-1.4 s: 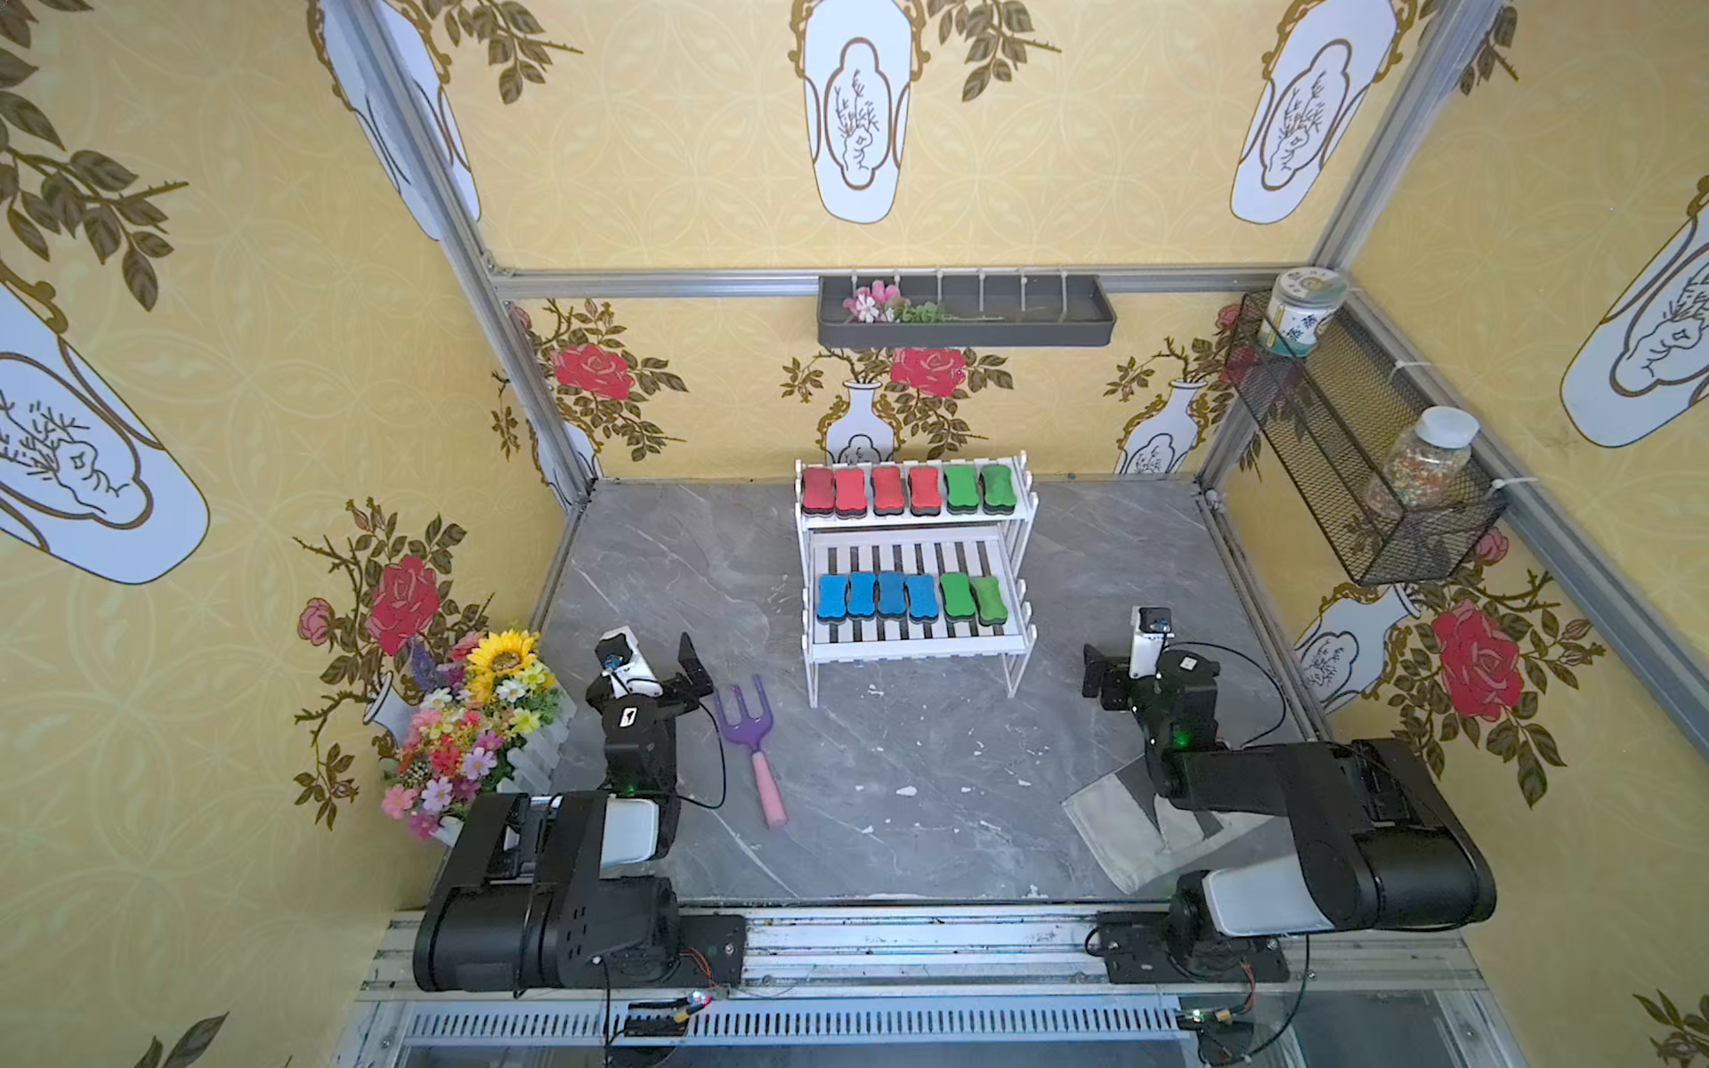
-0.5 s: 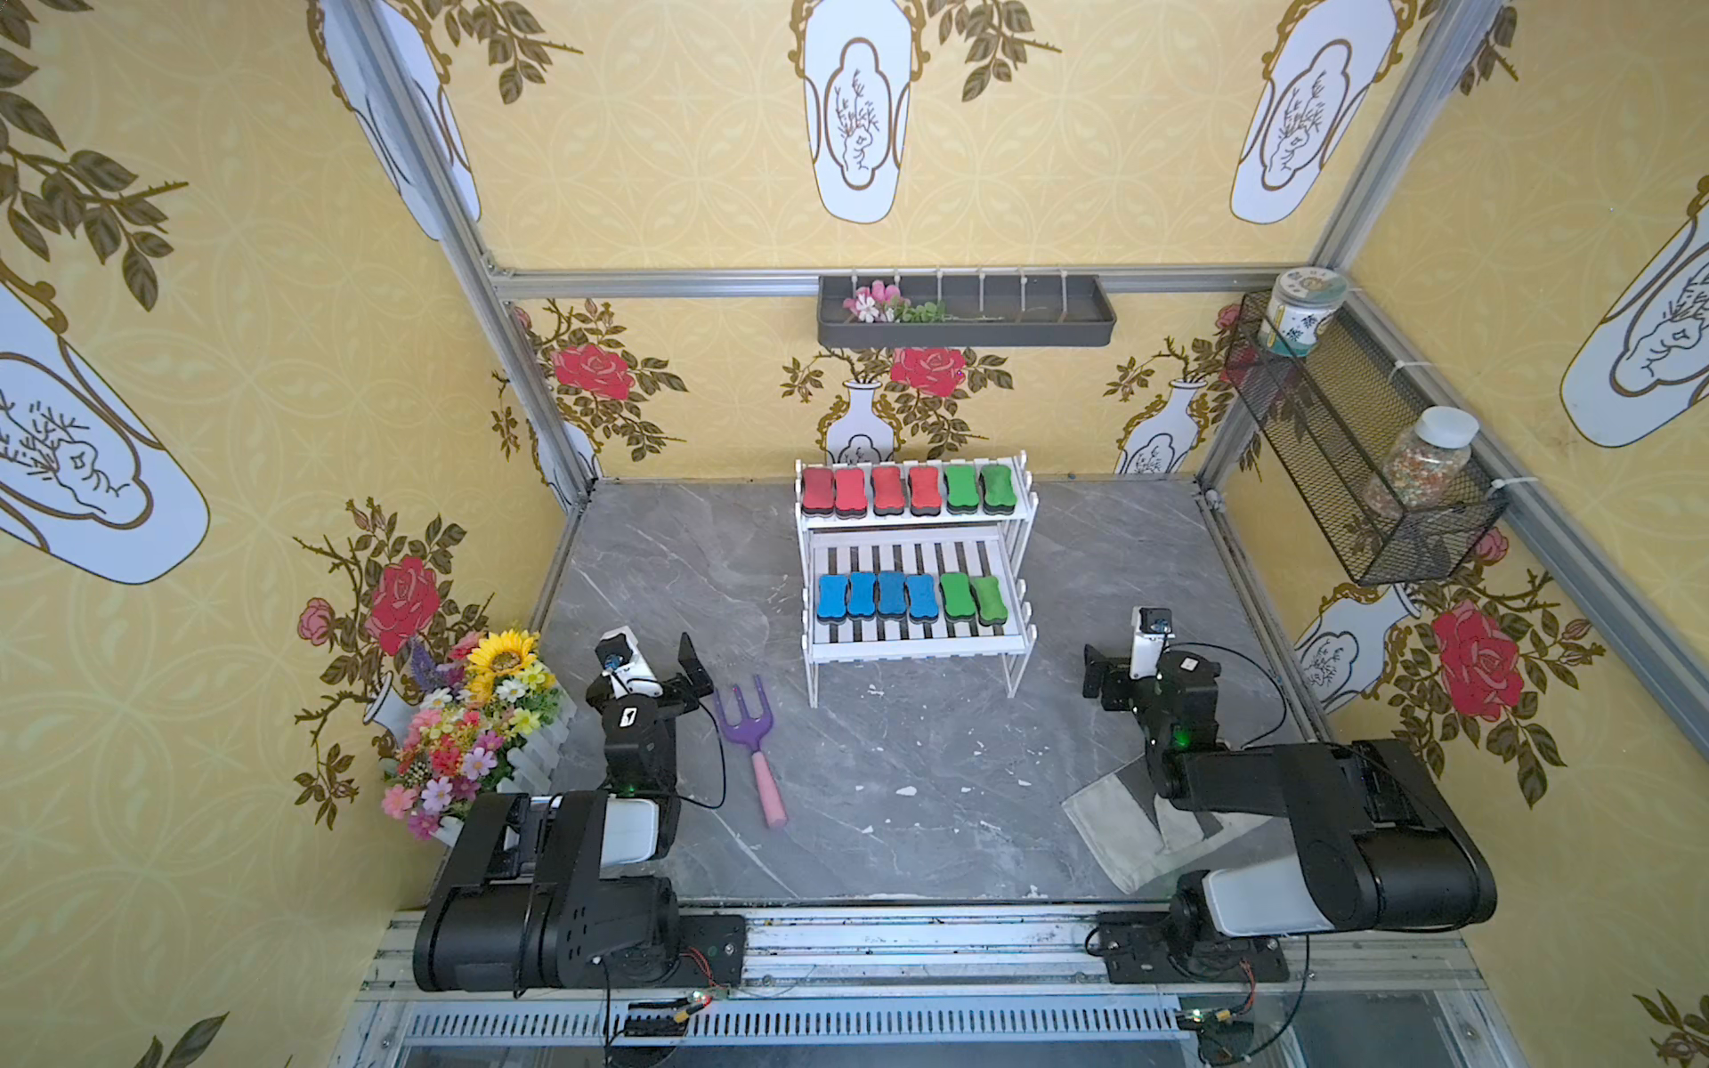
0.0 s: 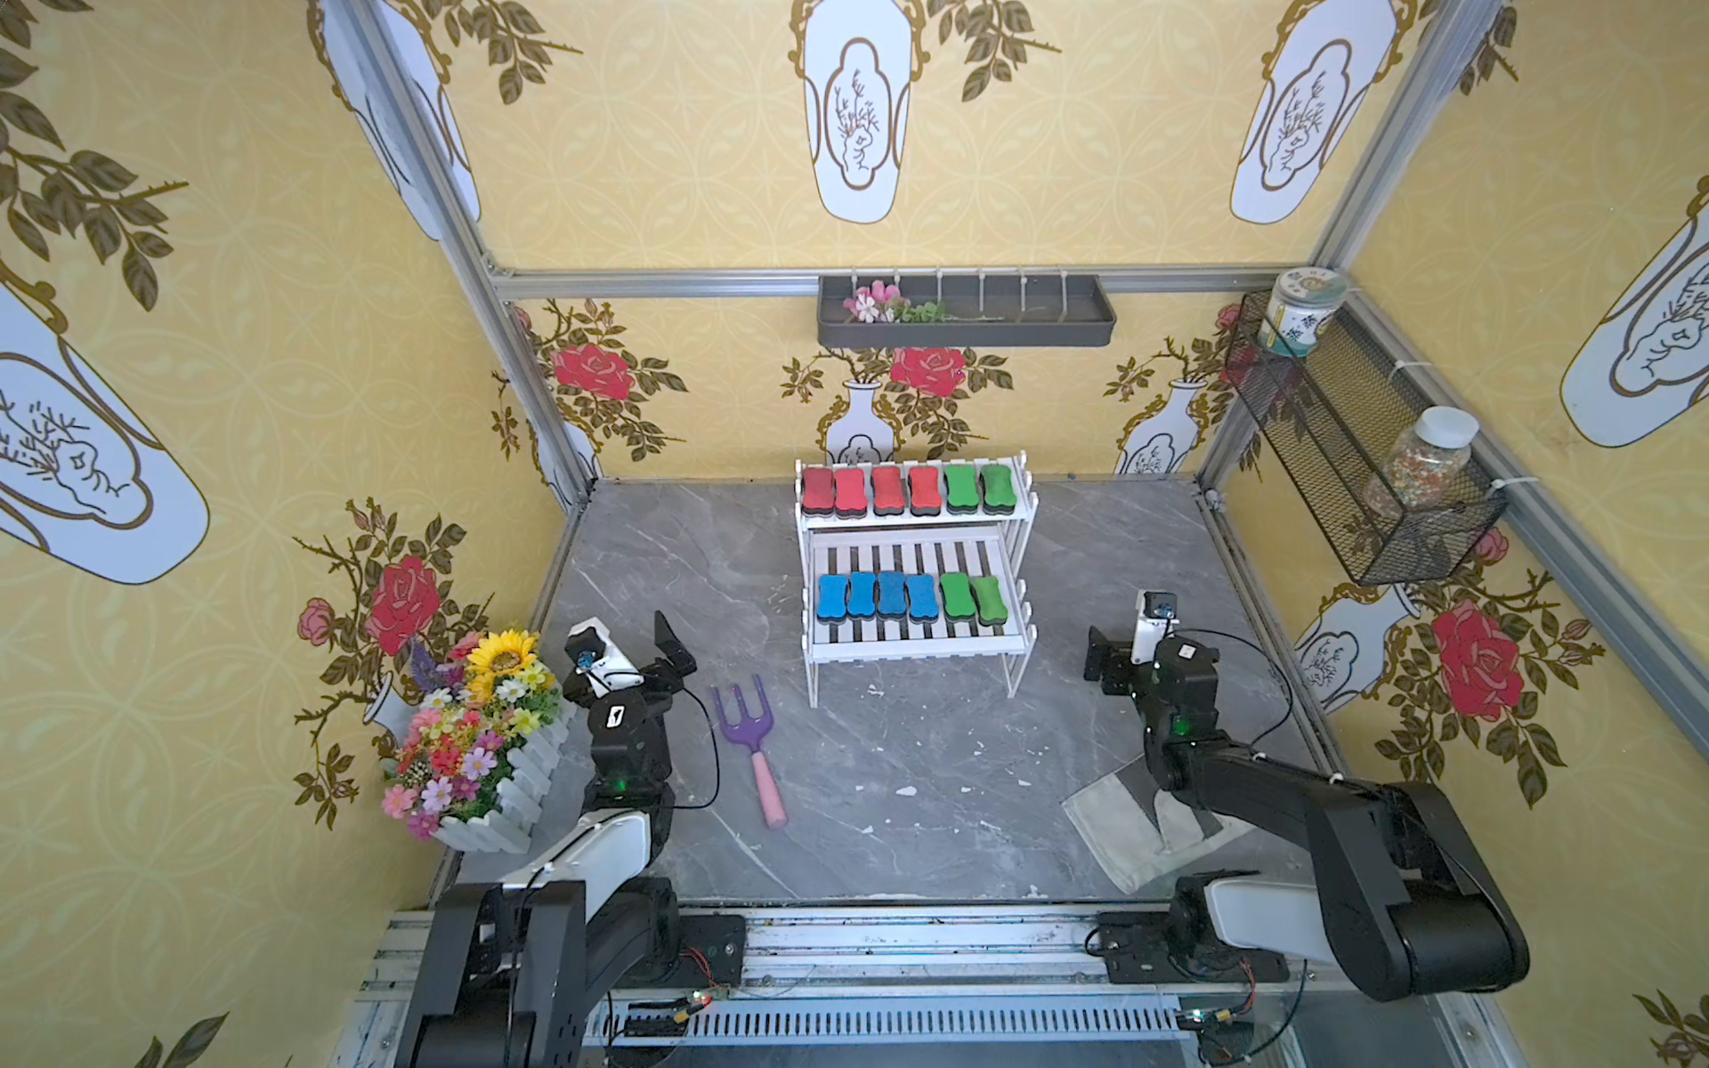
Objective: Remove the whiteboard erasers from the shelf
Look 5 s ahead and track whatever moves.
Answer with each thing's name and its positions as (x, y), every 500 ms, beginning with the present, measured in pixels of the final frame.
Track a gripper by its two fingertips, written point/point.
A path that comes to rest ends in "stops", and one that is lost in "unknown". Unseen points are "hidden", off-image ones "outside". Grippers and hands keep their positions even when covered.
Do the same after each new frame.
green eraser: (999, 486) (999, 486) (999, 486) (999, 486) hidden hidden hidden hidden hidden (1001, 526) hidden
robot's left gripper: (592, 644)/(659, 614) (564, 577)/(613, 527) (622, 581)/(654, 522) (700, 583)/(737, 535) (783, 589)/(836, 559) (781, 595)/(835, 565) (781, 598)/(835, 568) (781, 598)/(834, 568) (780, 597)/(834, 567) (775, 612)/(827, 582) (770, 654)/(820, 621)
robot's right gripper: (1093, 629)/(1158, 632) (1153, 598)/(1217, 636) (1115, 602)/(1179, 635) (1074, 550)/(1129, 562) (990, 477)/(1032, 481) (985, 476)/(1028, 481) (979, 477)/(1020, 481) (978, 485)/(1014, 487) (993, 475)/(1021, 477) (988, 579)/(1014, 576) (980, 736)/(1006, 731)

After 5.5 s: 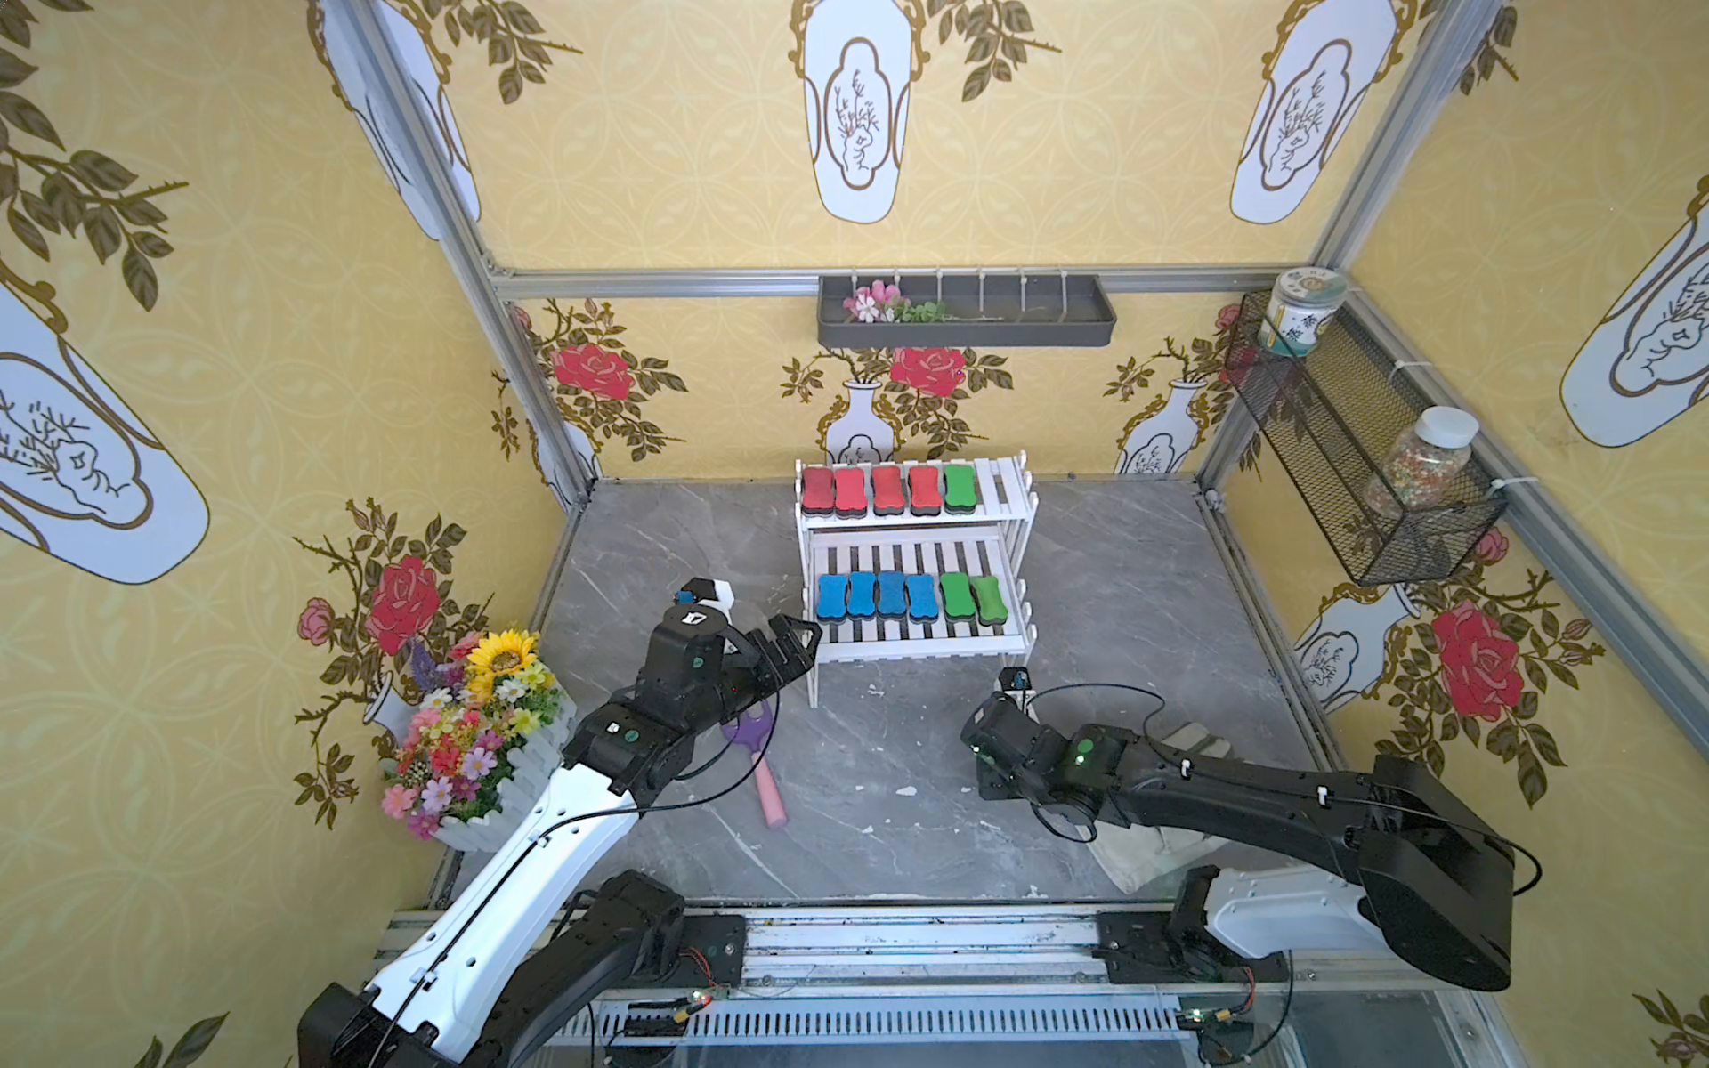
robot's left gripper: (769, 663)/(819, 630) (771, 654)/(822, 621) (791, 554)/(842, 524) (805, 469)/(847, 455) (815, 468)/(862, 461) (826, 472)/(870, 468) (835, 483)/(872, 481) (838, 490)/(874, 488) (837, 451)/(867, 448) (848, 597)/(878, 596) (849, 744)/(876, 743)
robot's right gripper: (982, 760)/(1011, 759) (977, 756)/(1023, 758) (981, 718)/(1030, 724) (991, 720)/(1040, 725) (1003, 721)/(1052, 728) (1010, 719)/(1058, 727) (1013, 720)/(1061, 728) (1015, 720)/(1063, 729) stops

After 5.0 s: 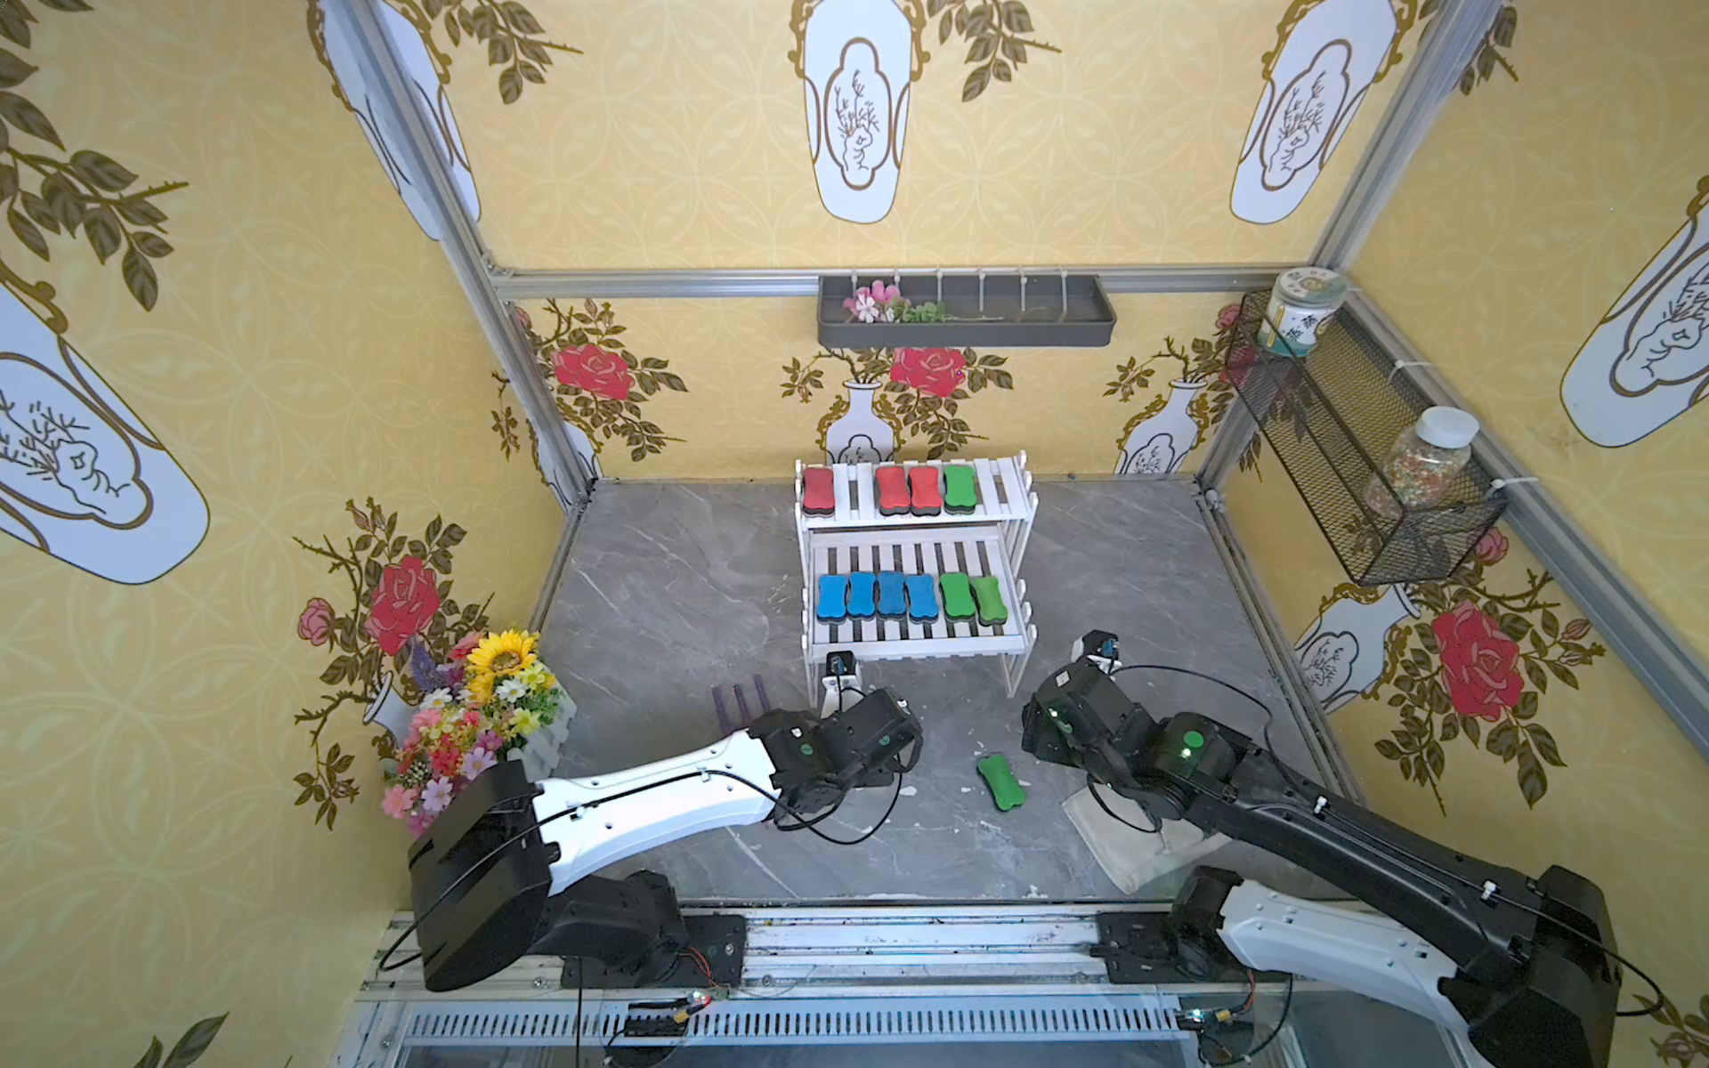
robot's left gripper: (851, 747)/(877, 745) (852, 751)/(876, 749) (854, 752)/(879, 750) (850, 749)/(892, 746) (836, 674)/(912, 662) (781, 665)/(857, 646) (776, 679)/(851, 659) stops
robot's right gripper: (1025, 712)/(1074, 723) (1028, 714)/(1076, 726) (1029, 713)/(1078, 725) (1033, 706)/(1085, 720) (1016, 642)/(1071, 651) (954, 512)/(1007, 514) (949, 476)/(997, 481) (942, 474)/(988, 479) (942, 479)/(983, 482) (942, 486)/(973, 485) (953, 476)/(982, 476)

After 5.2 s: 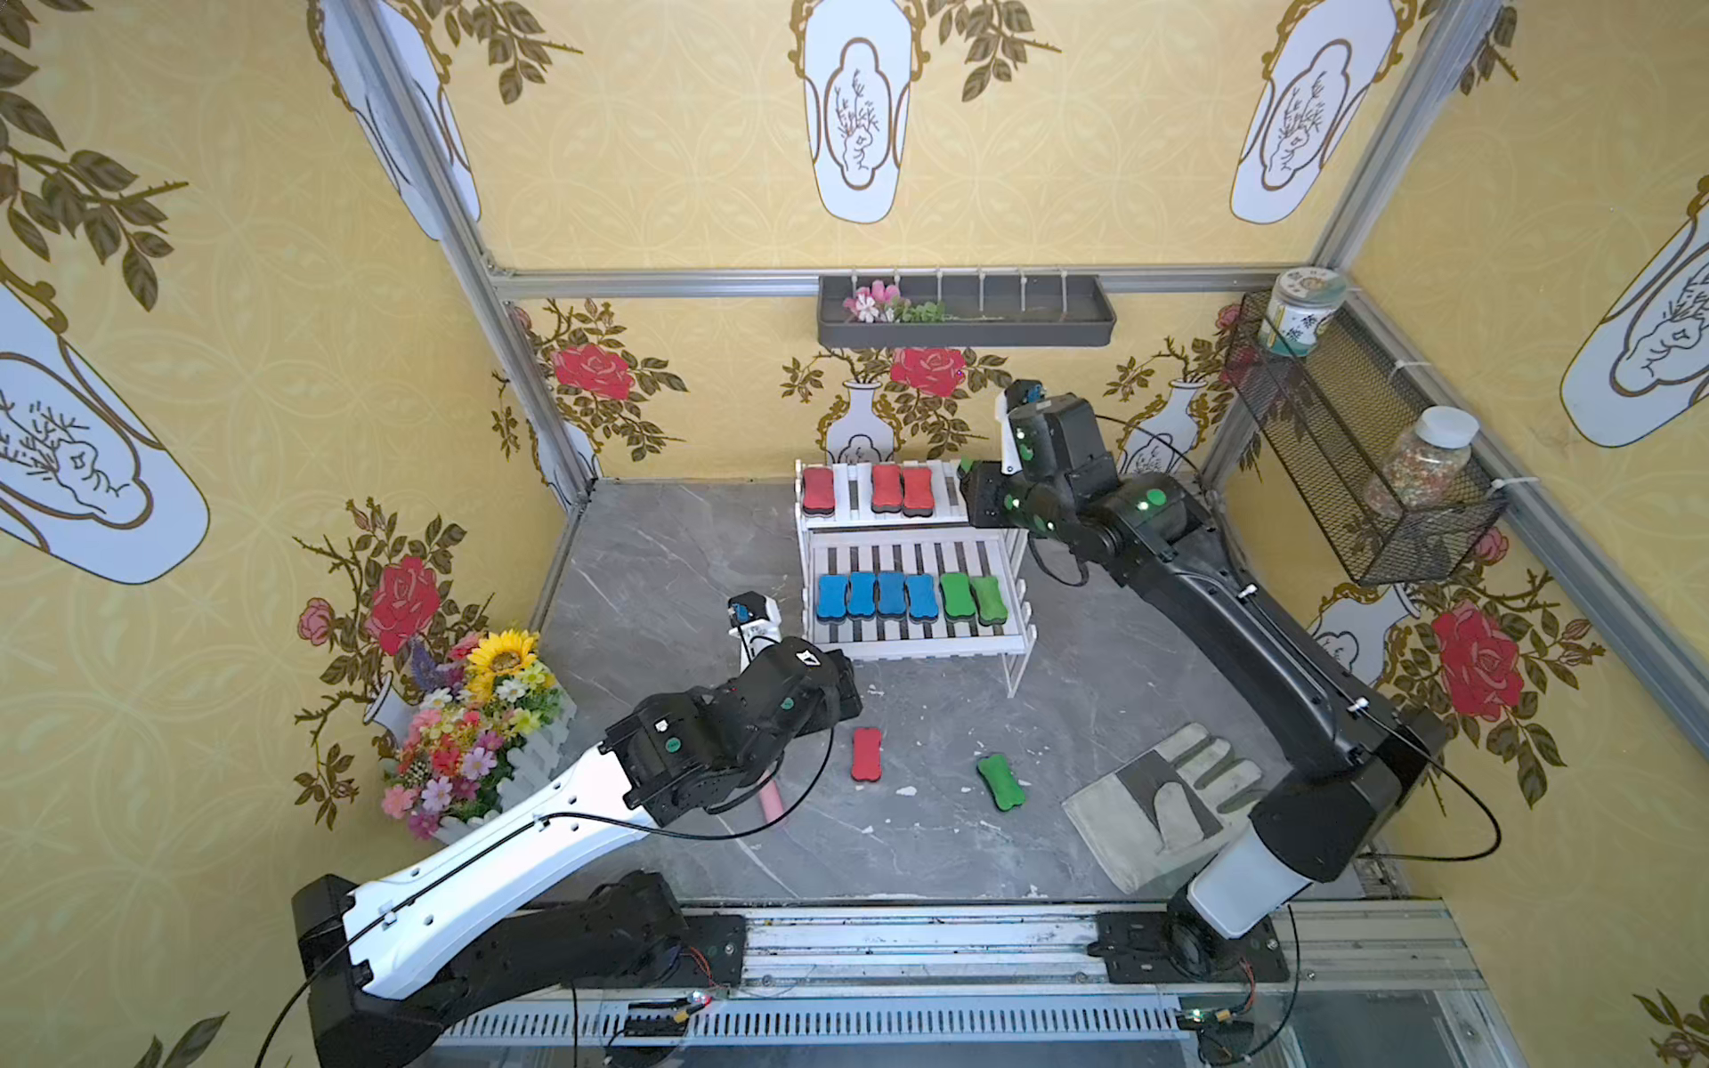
green eraser: (972, 486) (984, 567) (996, 649) (953, 761) hidden hidden (943, 777) stops
robot's left gripper: (776, 687)/(849, 665) (772, 689)/(845, 666) (766, 701)/(839, 678) (766, 707)/(838, 683) (765, 709)/(837, 685) (765, 709)/(837, 684) (768, 658)/(839, 632) (804, 530)/(863, 513) (823, 464)/(878, 457) (800, 475)/(852, 469) (802, 485)/(852, 481)
robot's right gripper: (962, 483)/(991, 484) (980, 553)/(1008, 554) (982, 659)/(1008, 655) (942, 770)/(966, 764) (925, 769)/(951, 763) (917, 767)/(955, 758) (919, 728)/(955, 720) (952, 702)/(990, 697) (965, 701)/(1004, 697) (978, 702)/(1017, 699) (984, 702)/(1022, 699)

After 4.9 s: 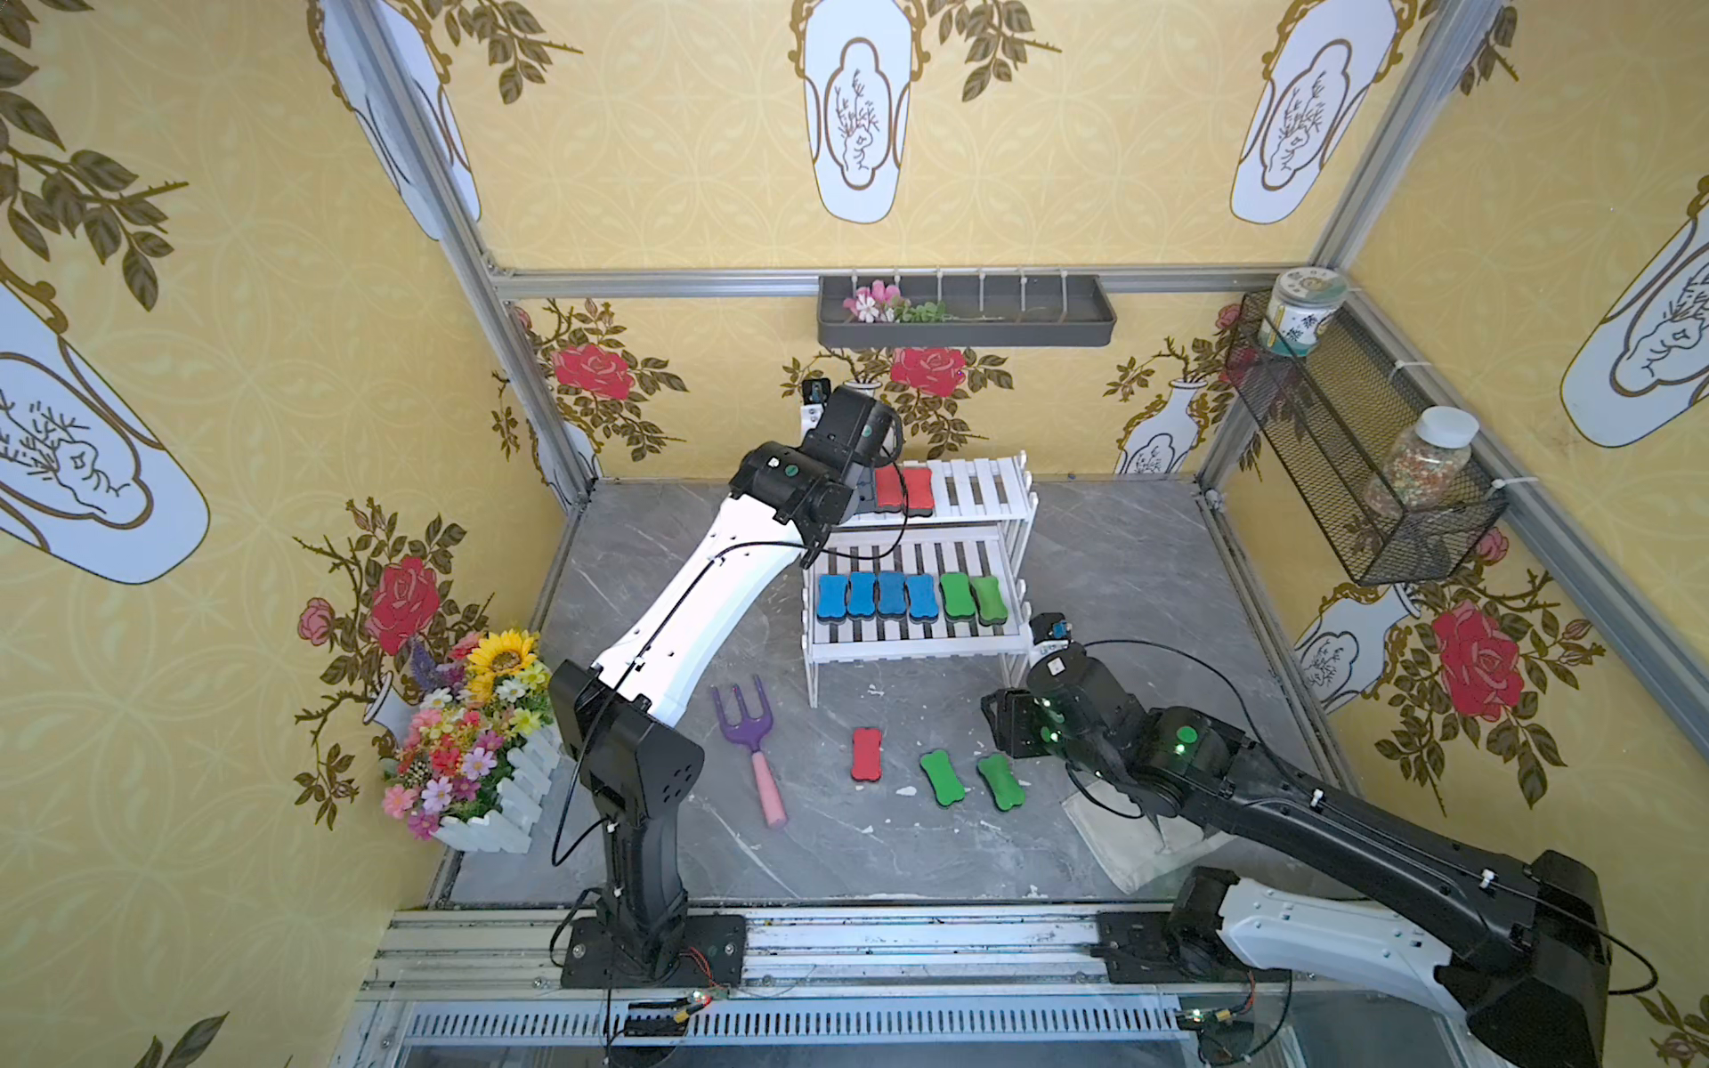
robot's left gripper: (800, 483)/(851, 478) (805, 489)/(850, 486) (809, 479)/(841, 477) (801, 555)/(831, 550) (792, 746)/(816, 740) (799, 763)/(822, 755) (799, 766)/(839, 752) (778, 724)/(845, 694) (763, 706)/(835, 679) stops
robot's right gripper: (983, 703)/(1021, 700) (987, 701)/(1025, 699) (988, 702)/(1027, 700) (992, 699)/(1030, 698) (994, 695)/(1032, 695) (1000, 694)/(1040, 694) (996, 680)/(1042, 682) (993, 604)/(1039, 608) (937, 498)/(982, 499) (923, 482)/(967, 482) (911, 477)/(955, 476)

